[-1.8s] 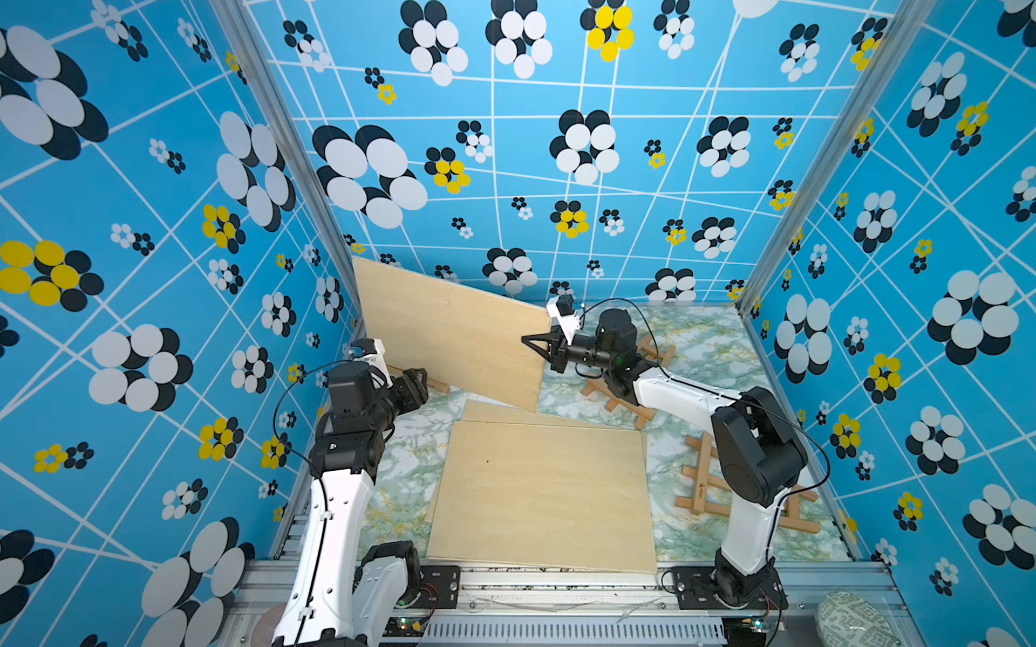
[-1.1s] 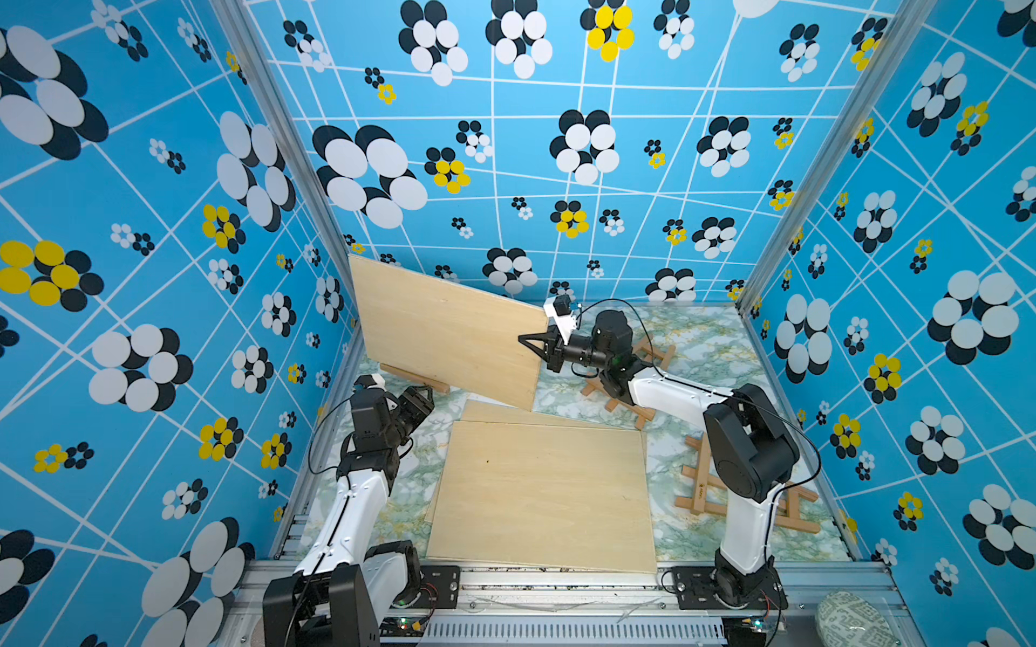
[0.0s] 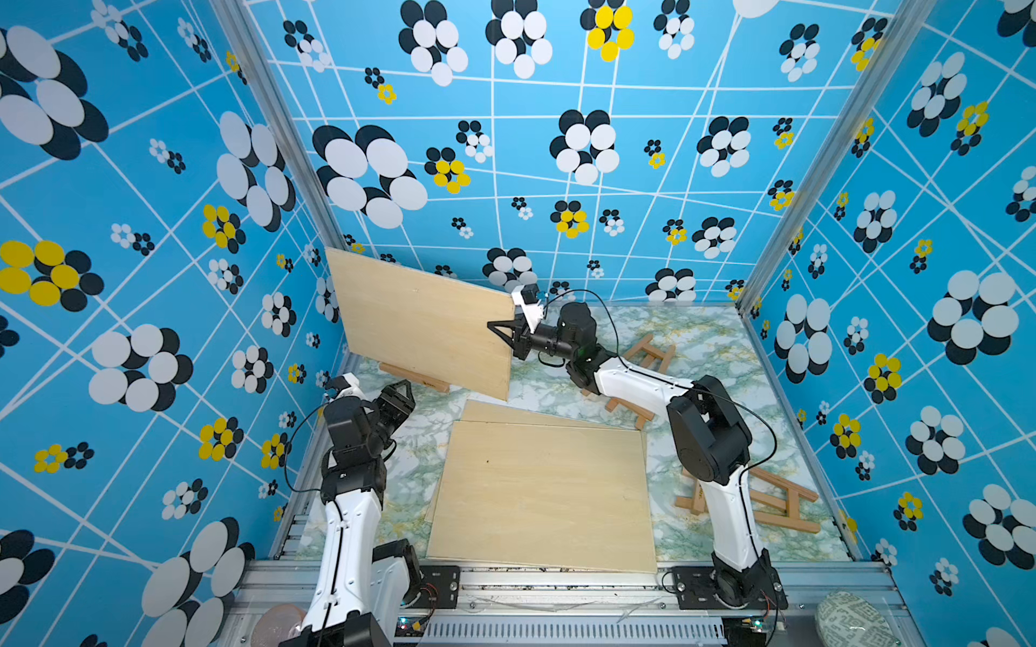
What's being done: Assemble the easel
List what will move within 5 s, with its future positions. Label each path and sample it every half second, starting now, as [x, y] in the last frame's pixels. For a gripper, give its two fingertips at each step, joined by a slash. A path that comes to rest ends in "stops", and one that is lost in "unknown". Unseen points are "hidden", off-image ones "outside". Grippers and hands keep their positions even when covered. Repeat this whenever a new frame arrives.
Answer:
light plywood board: [422, 325] [420, 320] [419, 317] [417, 316] [413, 314] stops
robot's left gripper: [392, 399]/[407, 382] [387, 399]/[402, 382] [385, 399]/[400, 382] [383, 398]/[399, 381] [380, 399]/[396, 382] [381, 401]/[397, 384] [380, 400]/[396, 382] [381, 402]/[397, 384] [383, 400]/[400, 383] [427, 393]/[449, 382] [498, 414]/[527, 414]
robot's right gripper: [489, 323]/[490, 321] [484, 321]/[486, 319] [484, 317]/[486, 315] [482, 314]/[483, 312] [478, 310]/[479, 309] [474, 307]/[475, 306] [470, 305]/[471, 304] [476, 322]/[487, 312] [506, 331]/[521, 319] [604, 332]/[631, 335] [652, 390]/[680, 404]

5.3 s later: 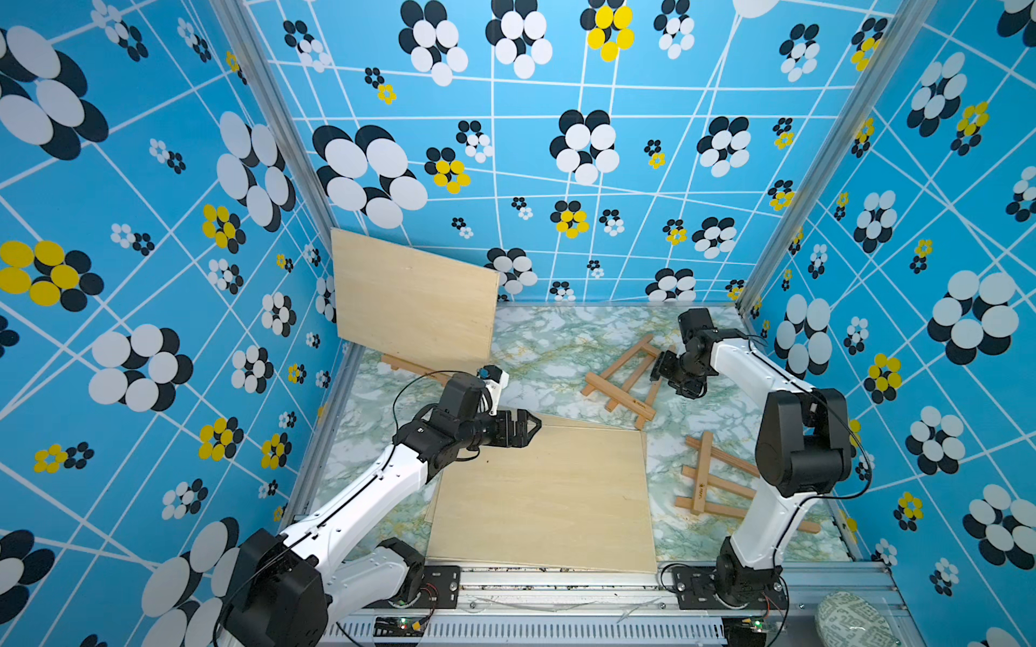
small wooden easel: [628, 380] [628, 380] [629, 380] [631, 373] [624, 349] [602, 340] [581, 332] [571, 334] [561, 333] [552, 330] [552, 330]
robot's left gripper: [506, 422]/[540, 424] [502, 425]/[537, 426] [499, 426]/[534, 426] [496, 429]/[531, 429] [494, 430]/[530, 430] [490, 435]/[526, 434] [487, 436]/[523, 435] [482, 439]/[519, 438] [477, 440]/[514, 438] [468, 443]/[504, 438] [466, 444]/[502, 439]
robot's right gripper: [652, 378]/[676, 391] [654, 370]/[673, 381] [653, 374]/[668, 382] [658, 374]/[664, 377] [654, 326]/[660, 328] [626, 302]/[632, 303] [601, 314]/[608, 314] [590, 316]/[596, 316] [577, 318]/[583, 317] [571, 314]/[578, 313] [568, 331]/[591, 329]

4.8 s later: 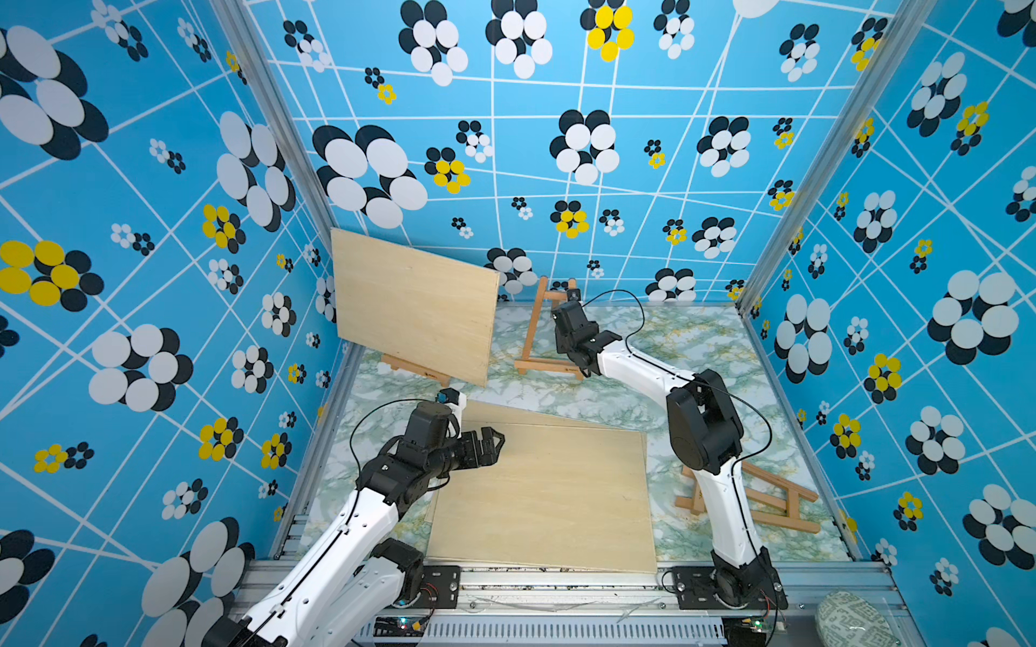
robot's left gripper: [467, 443]/[503, 439] [457, 443]/[494, 437] [451, 461]/[489, 450] [447, 478]/[486, 461] [443, 483]/[481, 465] [441, 478]/[481, 464] [441, 479]/[481, 466] [443, 478]/[482, 465] [444, 478]/[483, 466] stops
robot's right gripper: [566, 328]/[586, 327] [594, 306]/[623, 306] [626, 436]/[663, 444] [625, 455]/[662, 465] [622, 466]/[657, 479] [620, 468]/[654, 482] [620, 469]/[654, 484] [618, 472]/[650, 488] stops

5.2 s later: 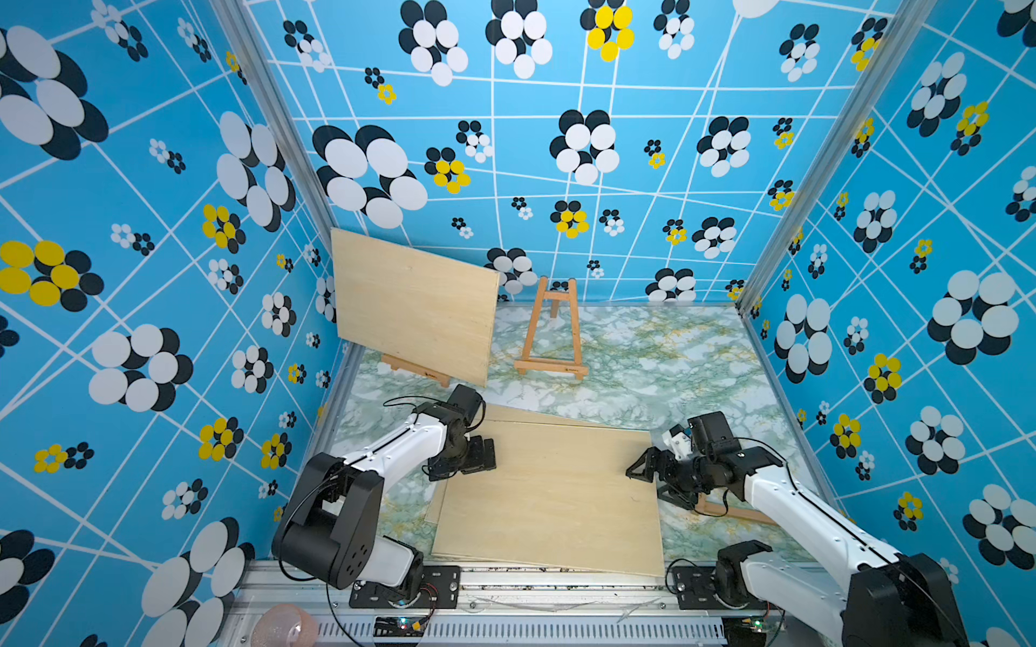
light plywood board: [552, 493] [555, 484] [546, 469] [535, 461] [534, 463] [536, 463] [537, 459] [543, 466] [549, 472] [541, 463] [530, 450]
robot's left gripper: [452, 476]/[492, 467] [454, 470]/[493, 460] [449, 460]/[487, 450] [454, 447]/[491, 436] [457, 446]/[493, 436] [458, 445]/[494, 435] [460, 441]/[495, 431] [465, 444]/[500, 433] [457, 455]/[491, 439] [441, 441]/[472, 423] [435, 427]/[466, 414]
robot's right gripper: [626, 473]/[653, 493] [631, 461]/[655, 481] [629, 443]/[645, 462] [623, 442]/[629, 456] [623, 444]/[627, 458] [608, 453]/[613, 462] [605, 453]/[608, 457] [614, 460]/[616, 462] [624, 468]/[626, 470] [617, 458]/[618, 458] [607, 449]/[608, 449]

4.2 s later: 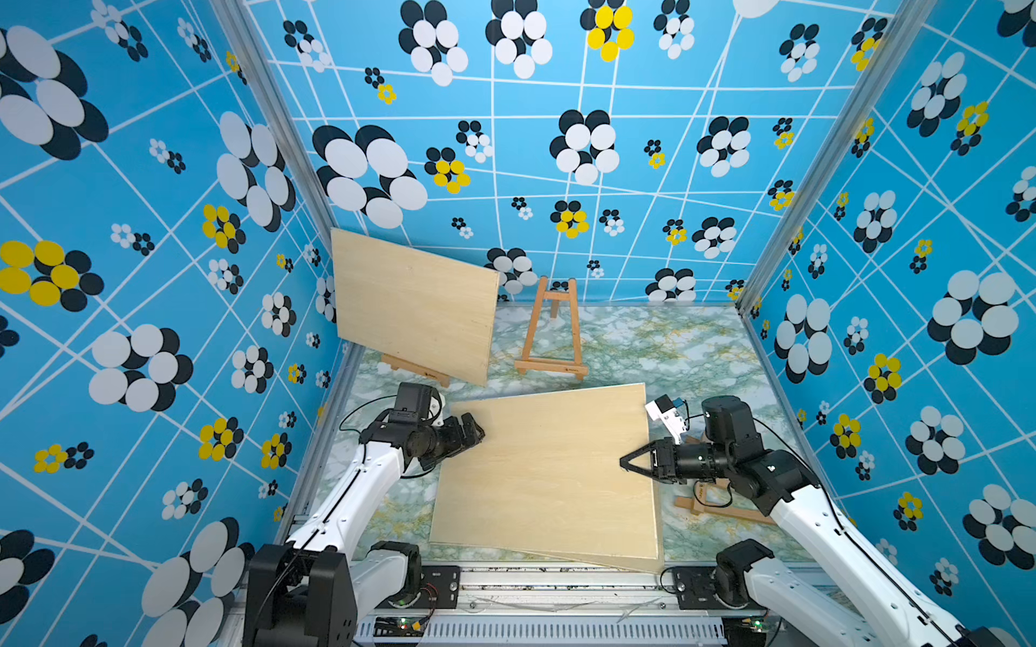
light plywood board: [547, 471] [537, 458] [526, 445] [517, 433] [515, 423] [512, 422] [508, 426] [503, 431] [500, 436] [497, 442] [486, 451]
robot's left gripper: [450, 452]/[483, 434] [439, 431]/[469, 417] [432, 425]/[463, 413] [429, 423]/[461, 413] [425, 388]/[465, 396] [449, 370]/[478, 418] [450, 375]/[465, 430] [457, 389]/[466, 435] [462, 413]/[466, 436] [462, 436]/[462, 441] [465, 444]/[465, 448]
robot's right gripper: [622, 464]/[624, 465] [614, 455]/[615, 455] [602, 441]/[603, 440] [597, 432]/[598, 430] [597, 430]/[598, 426] [595, 432]/[595, 427] [588, 437]/[589, 433] [586, 439]/[586, 435] [582, 447]/[582, 443] [581, 448]/[580, 444] [590, 467]/[591, 447]

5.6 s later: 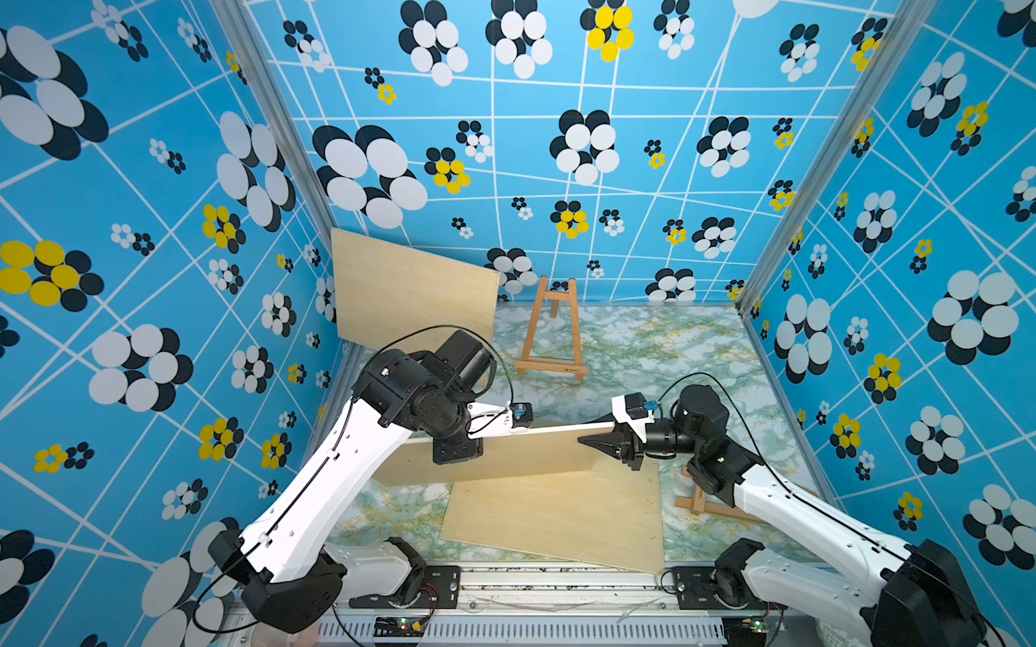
light plywood board: [492, 455] [508, 458] [524, 462] [543, 459] [565, 454] [591, 447] [601, 416] [599, 386] [598, 369] [611, 351] [631, 339]
robot's left gripper: [478, 442]/[478, 446] [479, 429]/[481, 449] [458, 431]/[460, 450] [455, 452]/[455, 456] [473, 428]/[472, 434] [491, 415]/[490, 421] [512, 372]/[510, 378] [527, 345]/[526, 351] [528, 331]/[526, 338] [539, 318]/[538, 325] [555, 306]/[554, 313]
robot's right gripper: [579, 441]/[579, 429] [589, 449]/[589, 445] [615, 455]/[615, 451] [623, 459]/[622, 454] [648, 461]/[648, 456] [671, 467]/[673, 462] [678, 442]/[681, 437] [676, 422]/[680, 417] [670, 405]/[673, 400] [681, 378]/[686, 371] [708, 340]/[713, 331]

